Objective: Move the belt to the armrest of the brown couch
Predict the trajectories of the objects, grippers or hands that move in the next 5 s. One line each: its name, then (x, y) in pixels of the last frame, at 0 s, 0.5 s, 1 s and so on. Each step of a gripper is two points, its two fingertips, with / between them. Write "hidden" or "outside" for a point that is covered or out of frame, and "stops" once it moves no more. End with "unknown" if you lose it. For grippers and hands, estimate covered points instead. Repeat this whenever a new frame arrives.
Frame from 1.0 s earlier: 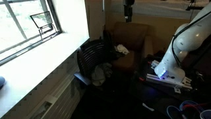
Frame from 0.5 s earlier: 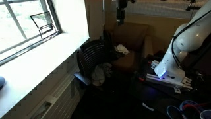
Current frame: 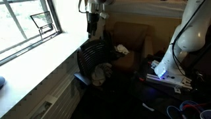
gripper: (94, 35)/(90, 37) (89, 40)/(85, 42) (87, 59)/(82, 60) (87, 58)/(81, 60) (84, 59)/(79, 62) (89, 60)/(83, 63) (88, 58)/(82, 61) (87, 56)/(81, 60) (82, 58)/(79, 61) (81, 60)/(81, 60) (84, 55)/(84, 56)

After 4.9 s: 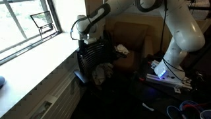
brown leather belt: (84, 61) (86, 58) (89, 54) (97, 44) (111, 33) (120, 30) (136, 27) (144, 26) (138, 31) (138, 39) (138, 44)
gripper: (83, 58)/(83, 59) (84, 45)/(84, 45) (86, 41)/(86, 41) (96, 27)/(95, 27) (111, 17)/(111, 17) (117, 16)/(117, 16) (140, 11)/(139, 11) (140, 12)/(140, 12) (146, 15)/(146, 14) (147, 15)/(145, 13) (146, 17)/(142, 11)

